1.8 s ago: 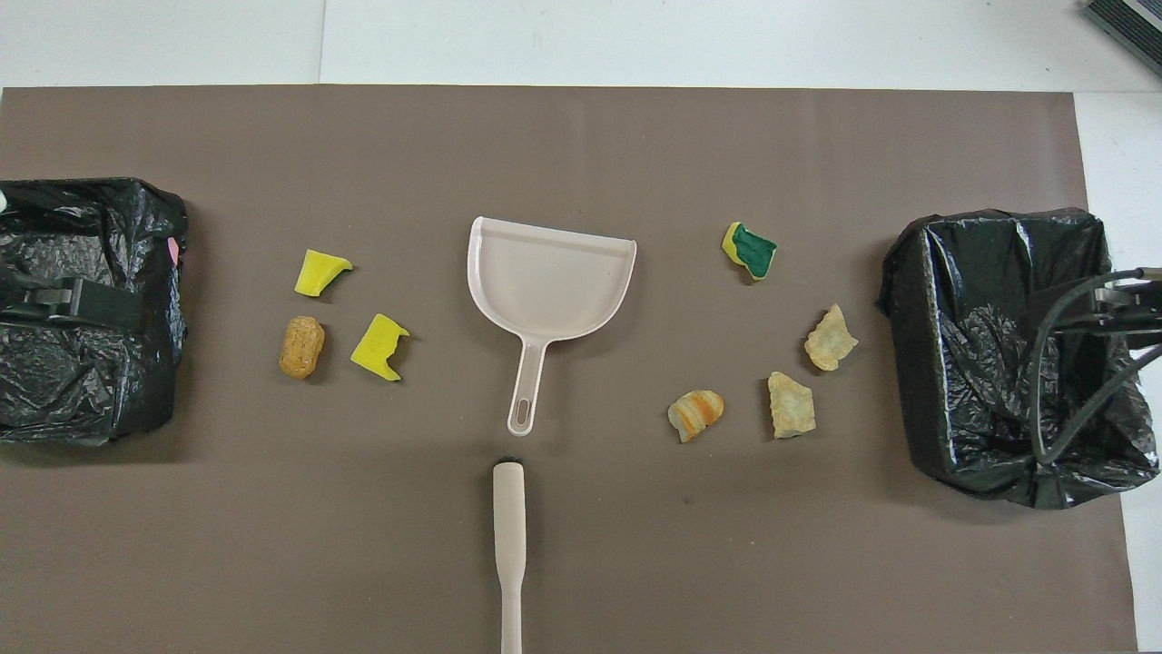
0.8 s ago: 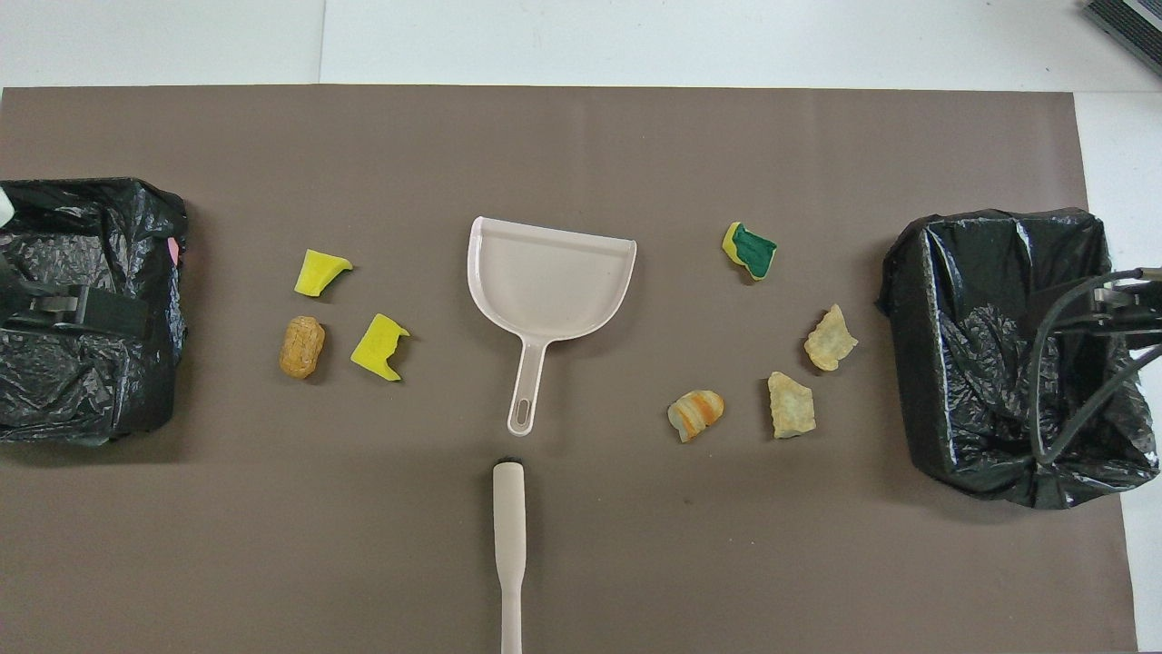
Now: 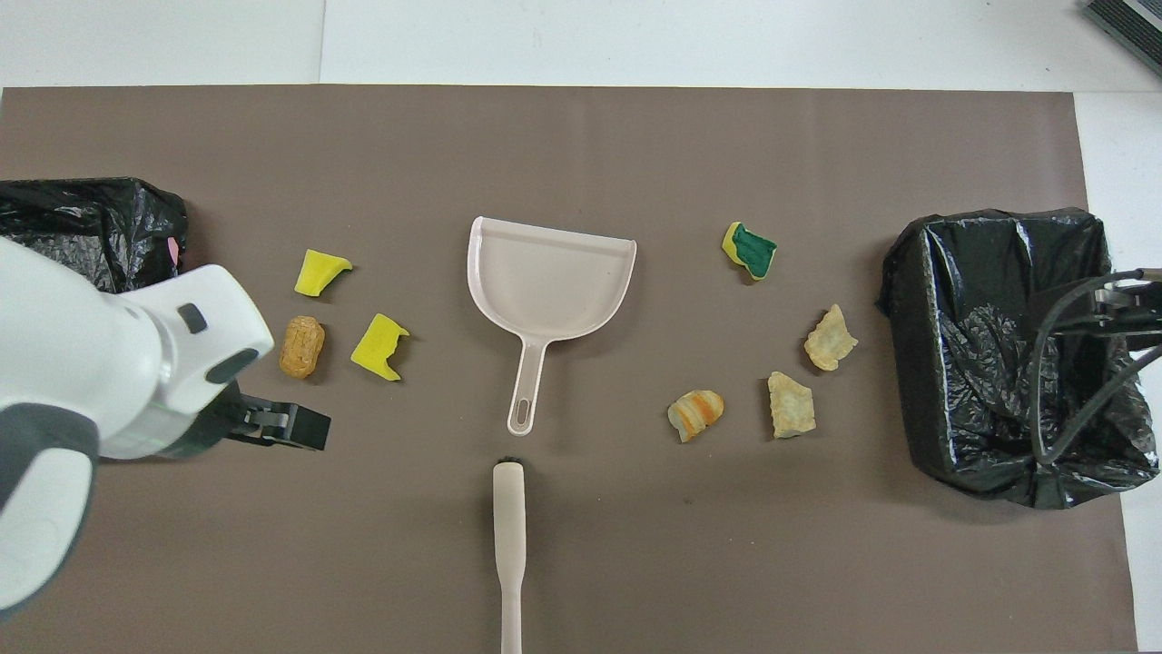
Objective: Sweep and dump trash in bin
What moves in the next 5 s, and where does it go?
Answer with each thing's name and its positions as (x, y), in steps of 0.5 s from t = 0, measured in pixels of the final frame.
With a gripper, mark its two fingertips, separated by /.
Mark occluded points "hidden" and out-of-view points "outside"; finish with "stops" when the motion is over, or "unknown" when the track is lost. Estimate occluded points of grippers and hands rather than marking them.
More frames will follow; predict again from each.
beige hand brush: (510, 563) (510, 563) (510, 563) (510, 563) (510, 563) (510, 563) (511, 563) (513, 561) (483, 549) (338, 510) (216, 357)
robot's left gripper: (311, 435)/(217, 424) (420, 546)/(332, 527) (517, 596)/(436, 584) (549, 630)/(475, 622) (555, 627)/(483, 622) (556, 624)/(485, 620) (546, 626)/(485, 622) (519, 615)/(500, 614) (491, 601)/(470, 599) (345, 567)/(322, 565) (215, 422)/(191, 420)
robot's right gripper: (1131, 337)/(1030, 327) (1131, 337)/(1030, 328) (1129, 340)/(1029, 331) (1129, 344)/(1028, 334) (1129, 345)/(1028, 335) (1130, 345)/(1029, 336) (1129, 347)/(1028, 337) (1067, 349)/(969, 348) (948, 338)/(857, 337) (904, 332)/(818, 328) (738, 338)/(661, 324)

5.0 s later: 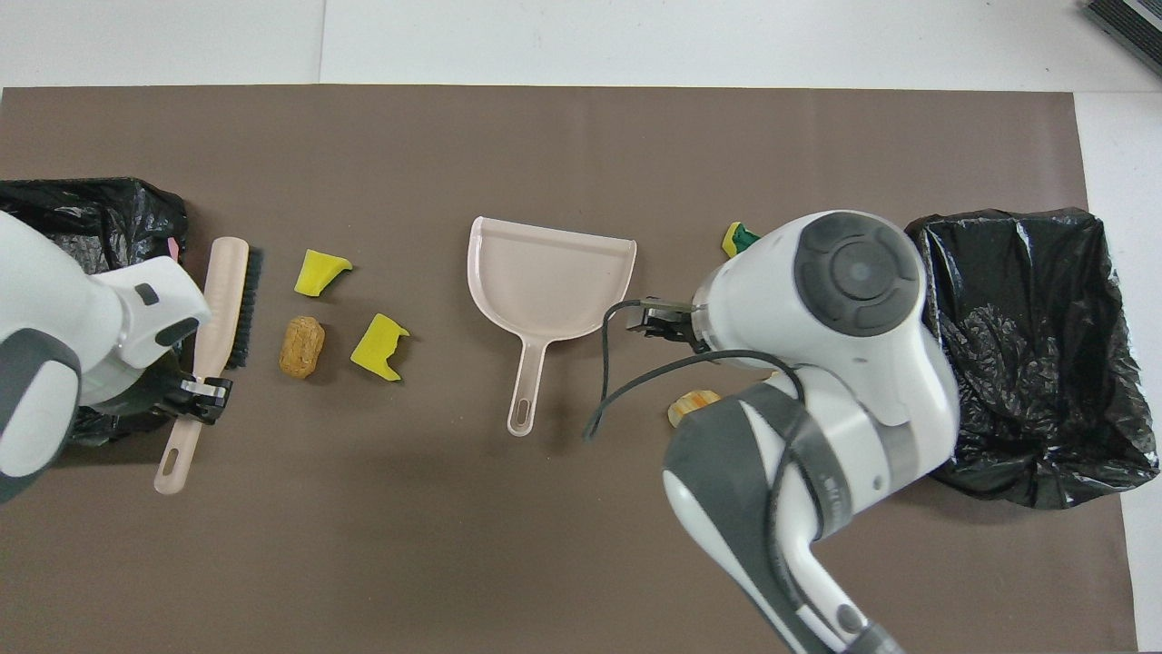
beige dustpan: (548, 296) (548, 296) (548, 296) (555, 294) (564, 276) (581, 279) (609, 299) (613, 324) (587, 336) stops
beige hand brush: (211, 351) (164, 322) (197, 339) (198, 338) (191, 328) (207, 362) (238, 380) (262, 407) (319, 417) (391, 423) (449, 424)
large yellow sponge piece: (380, 347) (380, 347) (380, 347) (380, 347) (380, 347) (380, 347) (380, 347) (380, 347) (404, 341) (466, 335) (525, 329)
brown bread roll: (301, 347) (301, 347) (301, 347) (301, 347) (301, 347) (301, 347) (301, 347) (309, 349) (361, 353) (431, 357) (494, 362)
robot's left gripper: (210, 415)/(186, 413) (146, 381)/(124, 376) (177, 397)/(157, 392) (178, 396)/(158, 391) (180, 380)/(159, 377) (205, 415)/(184, 415) (238, 432)/(217, 431) (263, 458)/(243, 458) (324, 464)/(304, 463) (404, 462)/(385, 462) (467, 478)/(448, 477)
robot's right gripper: (730, 340)/(653, 325) (600, 375)/(530, 356) (562, 381)/(498, 367) (542, 381)/(520, 377) (581, 363)/(556, 365) (649, 350)/(627, 363) (712, 318)/(701, 340) (713, 314)/(710, 338) (678, 320)/(677, 344) stops

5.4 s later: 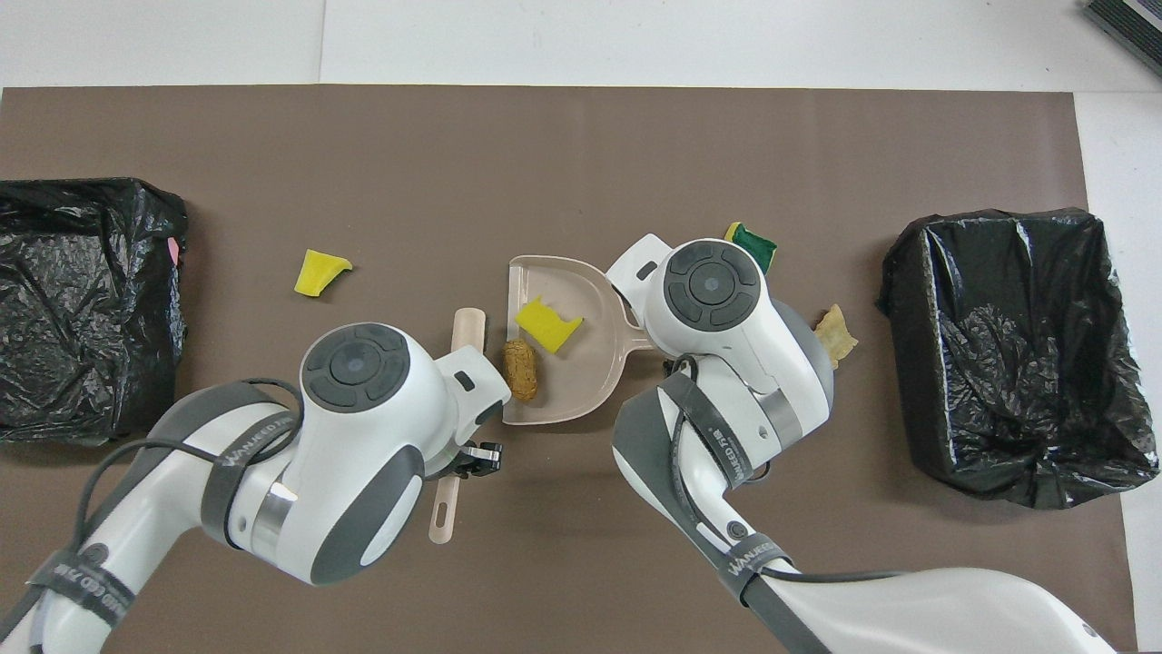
beige dustpan: (579, 340) (579, 340) (579, 340) (579, 340) (579, 340) (579, 340) (579, 340) (579, 340) (575, 342) (573, 337) (618, 309)
beige hand brush: (457, 416) (310, 341) (227, 304) (286, 336) (348, 368) (419, 396) (469, 414) (487, 408) (460, 386) (395, 376) (369, 396)
small yellow sponge piece: (321, 273) (321, 273) (330, 277) (365, 294) (407, 312) (475, 335) (522, 346) (539, 342) (534, 338) (529, 334) (572, 307)
large yellow sponge piece: (548, 325) (548, 325) (548, 325) (548, 325) (548, 325) (550, 325) (575, 324) (580, 323) (576, 325) (574, 317) (621, 288)
brown bread roll: (521, 371) (523, 371) (523, 371) (523, 371) (523, 371) (523, 371) (534, 379) (541, 381) (535, 385) (532, 385) (574, 362)
robot's left gripper: (466, 467)/(446, 466) (311, 394)/(289, 392) (200, 347)/(179, 344) (256, 383)/(237, 377) (342, 417)/(323, 413) (420, 446)/(401, 443) (477, 469)/(458, 465) (497, 453)/(478, 450) (475, 439)/(455, 437) (392, 430)/(368, 430) (364, 452)/(340, 452)
robot's right gripper: (671, 324)/(671, 347) (671, 324)/(671, 347) (671, 324)/(671, 347) (671, 324)/(671, 347) (671, 325)/(671, 348) (671, 325)/(671, 348) (671, 325)/(671, 348) (672, 326)/(672, 349) (671, 326)/(670, 349) (662, 317)/(663, 341) (722, 289)/(723, 315)

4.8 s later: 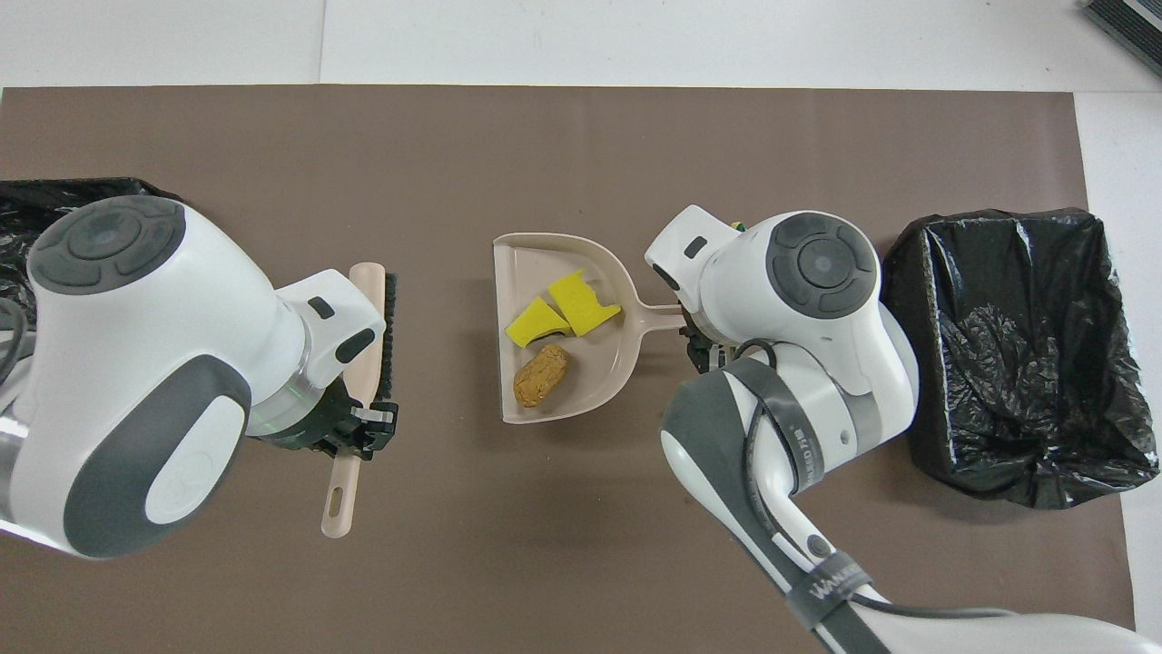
beige dustpan: (579, 325) (677, 284) (816, 294) (954, 308) (1070, 329) (1118, 322) (1147, 319) (1155, 301) (1154, 288) (1147, 303) (1073, 320)
beige hand brush: (360, 387) (383, 410) (471, 470) (540, 517) (542, 523) (542, 528) stops
small yellow sponge piece: (536, 323) (628, 282) (765, 295) (900, 312) (1011, 333) (1050, 329) (1036, 335) (1017, 325) stops
large yellow sponge piece: (583, 303) (679, 264) (814, 272) (948, 284) (1063, 304) (1104, 300) (1086, 320) (1047, 357) stops
brown bread roll: (539, 376) (628, 340) (771, 353) (912, 370) (1028, 388) (1077, 378) (1056, 389) (985, 416) stops
robot's left gripper: (365, 445)/(341, 445) (386, 465)/(363, 465) (527, 528)/(506, 529) (554, 563)/(534, 564) (558, 566)/(538, 567) (561, 571)/(539, 573) (578, 556)/(508, 564) (510, 439)/(442, 463) (378, 382)/(303, 402) (244, 369)/(159, 378) (162, 348)/(58, 353)
robot's right gripper: (687, 301)/(688, 326) (797, 267)/(797, 294) (947, 263)/(950, 291) (1081, 272)/(1086, 301) outside outside outside outside outside outside outside

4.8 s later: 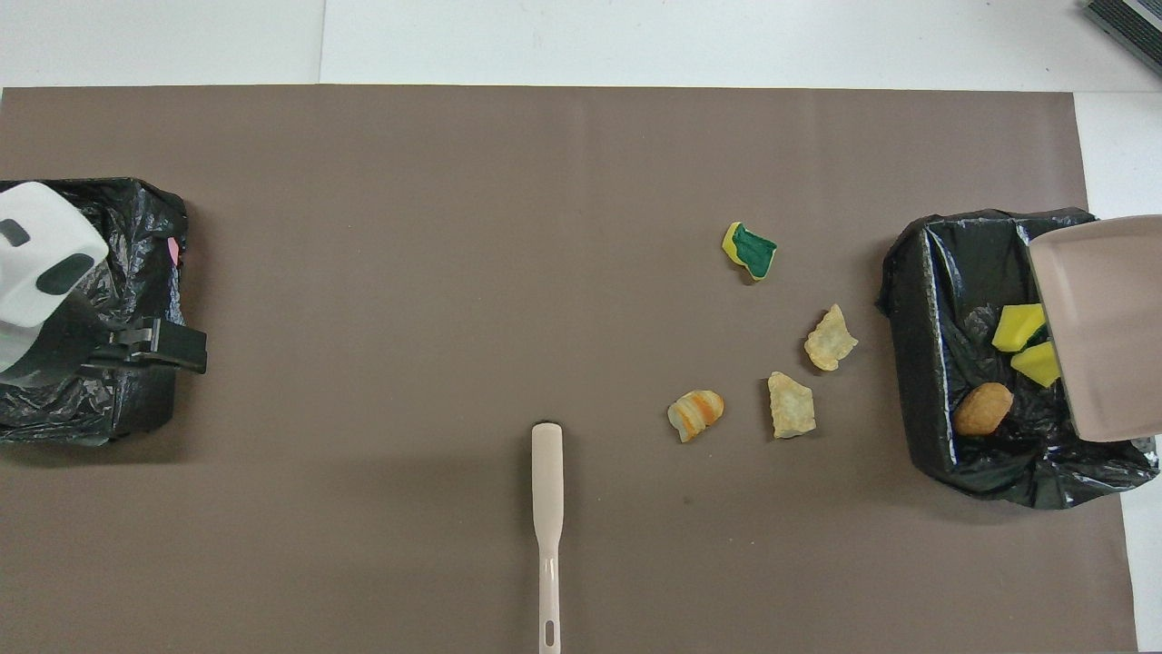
beige dustpan: (1138, 323) (972, 315) (801, 285) (682, 258) (594, 256) (537, 255) stops
robot's left gripper: (195, 360)/(97, 367) (148, 339)/(42, 344) (157, 339)/(53, 342) (157, 340)/(53, 344) (158, 342)/(55, 345) (160, 345)/(57, 347) (162, 347)/(59, 350) (162, 334)/(59, 337) (234, 278)/(141, 275) (427, 268)/(347, 262) (527, 288)/(456, 283)
robot's right gripper: outside (1159, 335)/(1152, 366) (900, 349)/(880, 370) (737, 351)/(712, 361) (592, 358)/(566, 358) (545, 337)/(522, 337) (555, 321)/(496, 318) (600, 384)/(522, 379) (635, 511)/(558, 508) (608, 583)/(533, 583) (585, 589)/(525, 590)

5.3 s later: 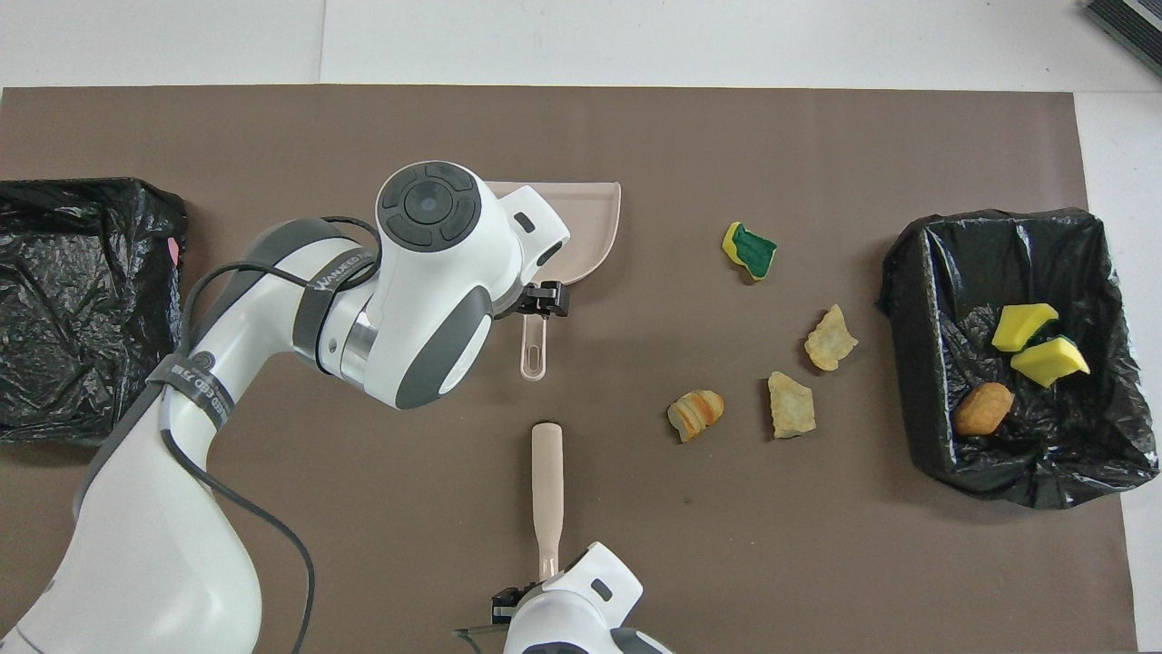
beige dustpan: (537, 251) (537, 251) (537, 251) (534, 246) (451, 248) (397, 277) (392, 349) (421, 390) (456, 411) (477, 405) (477, 403)
beige hand brush: (548, 530) (557, 527) (648, 499) (768, 433) (858, 380) (859, 378) (787, 400) (779, 379) (801, 334) (819, 257) (770, 305)
green and yellow sponge piece: (750, 251) (750, 251) (750, 251) (750, 251) (750, 251) (750, 251) (750, 251) (750, 251) (750, 251) (744, 256) (704, 292)
orange striped bread piece: (695, 414) (695, 414) (695, 414) (695, 414) (695, 414) (695, 414) (693, 414) (673, 419) (652, 425) stops
pale rectangular bread piece: (790, 405) (790, 405) (790, 405) (790, 405) (790, 405) (790, 405) (749, 432) (737, 442) stops
pale pointed bread piece: (830, 340) (830, 340) (830, 340) (830, 340) (830, 340) (826, 355) (759, 383) (720, 397) (699, 405) stops
robot's left gripper: (543, 307)/(473, 302) (568, 330)/(501, 328) (552, 336)/(504, 334) (516, 327)/(494, 322) (381, 320)/(361, 305) (284, 353)/(266, 332) (256, 398)/(250, 372) (305, 427)/(302, 402) (340, 442)/(336, 418) (366, 439)/(361, 415) (368, 440)/(363, 417)
robot's right gripper: (576, 588)/(533, 589) (565, 583)/(546, 583) (650, 553)/(630, 550) (779, 478)/(758, 477) (888, 415)/(866, 418) (889, 417)/(869, 422) (808, 455)/(789, 458) (759, 467)/(738, 469) (835, 365)/(815, 373) (847, 282)/(829, 291) (787, 337)/(773, 350)

